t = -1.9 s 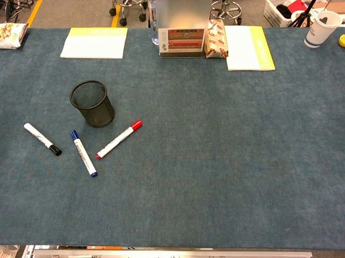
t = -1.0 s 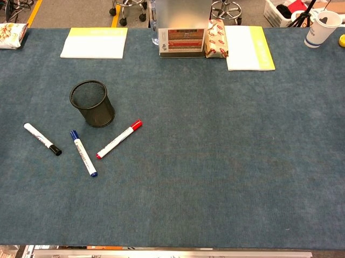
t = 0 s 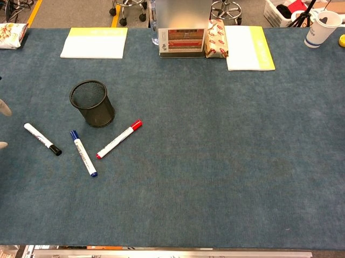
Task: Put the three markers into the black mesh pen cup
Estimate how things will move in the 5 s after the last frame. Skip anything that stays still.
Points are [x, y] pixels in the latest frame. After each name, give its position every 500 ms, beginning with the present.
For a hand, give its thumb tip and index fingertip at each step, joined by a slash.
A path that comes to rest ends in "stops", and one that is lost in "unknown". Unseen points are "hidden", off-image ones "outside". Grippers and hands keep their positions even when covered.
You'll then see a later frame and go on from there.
five-fingered robot hand: [6, 145]/[10, 114] [22, 155]/[29, 129] [39, 149]/[48, 132] [47, 149]/[57, 133] [47, 149]/[57, 135] [47, 149]/[57, 139] [47, 150]/[57, 141] [46, 151]/[56, 142] [46, 152]/[56, 143] stops

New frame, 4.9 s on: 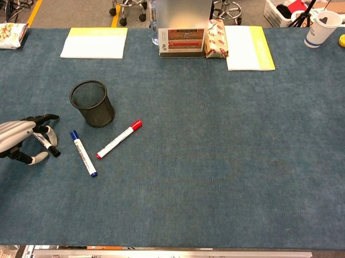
black-capped white marker: [43, 140] [43, 140] [43, 140] [39, 143] [40, 142] [42, 138] [44, 121] [39, 98] [34, 76] [50, 70] [60, 60]
five-fingered robot hand: [47, 153]/[55, 145] [48, 153]/[55, 145] [48, 154]/[56, 146] [49, 155]/[55, 148] [50, 153]/[56, 147] [51, 146]/[58, 140] [50, 126]/[56, 119] [45, 102]/[52, 95] [41, 79]/[46, 70] [54, 69]/[57, 60] [64, 57]/[66, 47]

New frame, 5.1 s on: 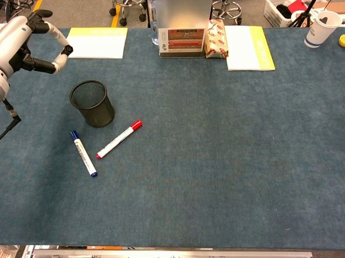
black-capped white marker: [61, 58] [62, 53] [66, 57] [72, 63] [81, 74] [92, 97] [94, 110] stops
five-fingered robot hand: [65, 55]/[67, 46] [64, 46]/[65, 35] [66, 47]/[65, 36] [70, 51]/[68, 41] [78, 62]/[76, 53] [89, 78]/[77, 54] [90, 75]/[75, 35] [57, 79]/[56, 41] [42, 110]/[50, 79] [41, 143]/[54, 117] [52, 158]/[64, 134]

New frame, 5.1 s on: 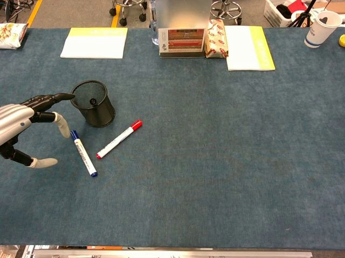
five-fingered robot hand: [56, 161]/[68, 137] [59, 168]/[67, 148] [59, 170]/[63, 154] [70, 170]/[72, 157] [77, 171]/[80, 159] [79, 171]/[83, 159] [77, 169]/[81, 157] [64, 162]/[67, 149] [54, 135]/[57, 121] [61, 121]/[68, 100] [69, 116]/[75, 97]

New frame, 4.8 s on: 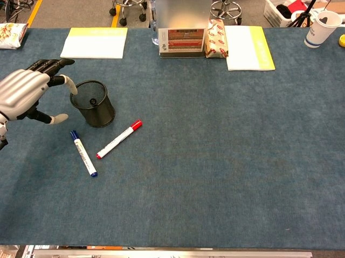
black-capped white marker: [94, 110] [94, 110] [94, 110] [86, 100] [95, 102] [104, 104] [106, 103] [103, 101] [109, 101] stops
black mesh pen cup: [92, 104] [92, 104] [92, 104] [86, 96] [95, 98] [103, 99] [108, 100] stops
five-fingered robot hand: [67, 116]/[75, 94] [71, 116]/[75, 101] [80, 119]/[81, 107] [81, 114]/[77, 109] [90, 116]/[86, 112] [99, 117]/[95, 113] [104, 115]/[106, 98] [104, 111]/[116, 68] [89, 108]/[102, 63] [64, 121]/[76, 95] [56, 143]/[67, 129]

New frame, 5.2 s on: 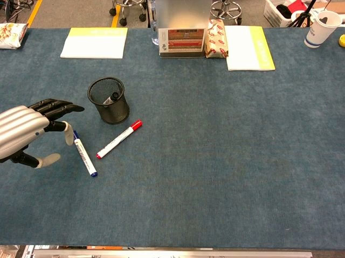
blue-capped white marker: [84, 153] [84, 153] [84, 153] [84, 153] [84, 153] [84, 154] [83, 155] [80, 157] [76, 155] [77, 143] [81, 135]
five-fingered robot hand: [59, 156]/[70, 144] [67, 163]/[78, 153] [73, 164]/[84, 155] [77, 169]/[87, 160] [80, 169]/[90, 160] [81, 171]/[92, 161] [81, 174]/[91, 165] [81, 175]/[89, 167] [80, 172]/[85, 165] [79, 157]/[84, 150] [77, 142]/[81, 135]

